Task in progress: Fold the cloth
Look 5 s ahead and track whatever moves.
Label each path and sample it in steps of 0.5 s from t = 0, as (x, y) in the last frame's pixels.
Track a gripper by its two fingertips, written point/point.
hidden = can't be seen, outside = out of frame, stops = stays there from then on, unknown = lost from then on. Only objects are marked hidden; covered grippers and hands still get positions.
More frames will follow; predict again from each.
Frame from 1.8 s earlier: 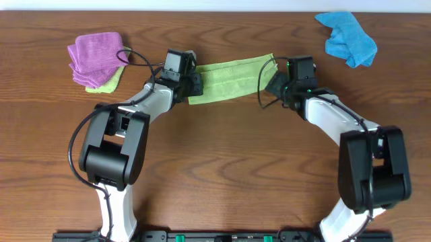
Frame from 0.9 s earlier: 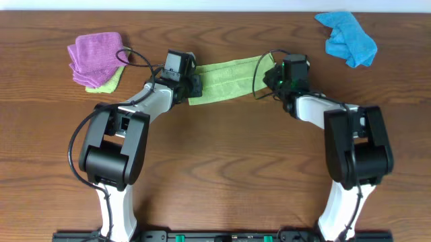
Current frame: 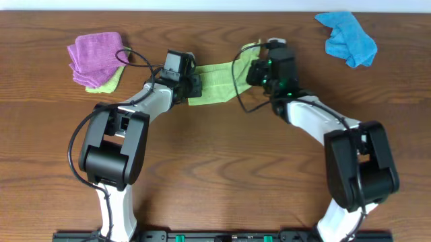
light green cloth: (226, 79) (214, 80) (209, 80) (206, 81) (204, 81) (204, 82) stops
robot's left gripper: (197, 85)/(198, 85) (194, 83)/(195, 83) (178, 64)/(178, 64) (168, 58)/(168, 58) (157, 54)/(158, 54) (157, 53)/(157, 53) (153, 52)/(155, 52) (151, 48)/(165, 46) (155, 49)/(171, 46) (151, 47)/(177, 42) (139, 48)/(160, 38)
robot's right gripper: (249, 63)/(249, 63) (220, 68)/(220, 68) (212, 69)/(212, 69) (200, 73)/(200, 73) (188, 86)/(188, 86) (173, 97)/(187, 91) (182, 83)/(200, 76) (208, 71)/(221, 68) (214, 78)/(215, 78) (200, 72)/(224, 67) (220, 75)/(250, 70)

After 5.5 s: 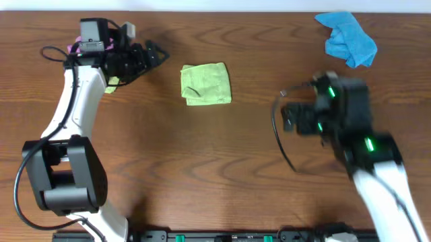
light green cloth: (206, 84) (206, 84) (206, 84) (206, 84) (206, 84) (208, 82) (209, 83) (182, 57) (138, 31) (113, 33) (108, 39)
robot's left gripper: (150, 67)/(170, 55) (167, 91)/(187, 80) (176, 106)/(193, 91) (183, 109)/(198, 93) (193, 100)/(206, 84) (198, 92)/(207, 82) (201, 92)/(202, 92) (188, 62)/(188, 61) (132, 22)/(132, 22) (109, 30)/(110, 29) (110, 37)/(110, 37)
robot's right gripper: (284, 113)/(318, 113) (294, 147)/(328, 147) stops

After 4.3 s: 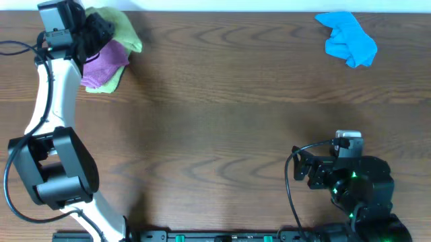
light green cloth: (115, 31) (110, 37) (105, 43) (102, 46) (104, 50) stops
robot's left gripper: (111, 26)/(112, 25) (107, 32)/(108, 31) (100, 47)/(101, 47) (88, 54)/(92, 51) (72, 65)/(83, 56) (63, 65)/(78, 55) (50, 48)/(67, 37) (69, 48)/(91, 33) (91, 56)/(111, 45) (92, 66)/(125, 66) (109, 103)/(146, 110)

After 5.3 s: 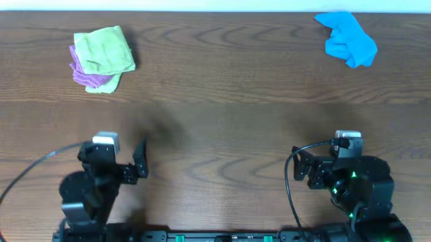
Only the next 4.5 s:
robot's left gripper: (109, 135)/(145, 139) (104, 155)/(140, 154) (101, 165)/(135, 162) (100, 174)/(134, 170) stops
robot's right gripper: (294, 148)/(328, 149) (294, 148)/(328, 149) (294, 148)/(328, 149) (294, 148)/(328, 149) (294, 152)/(328, 153) (304, 154)/(339, 157) (305, 157)/(340, 160) (308, 157)/(343, 162) stops

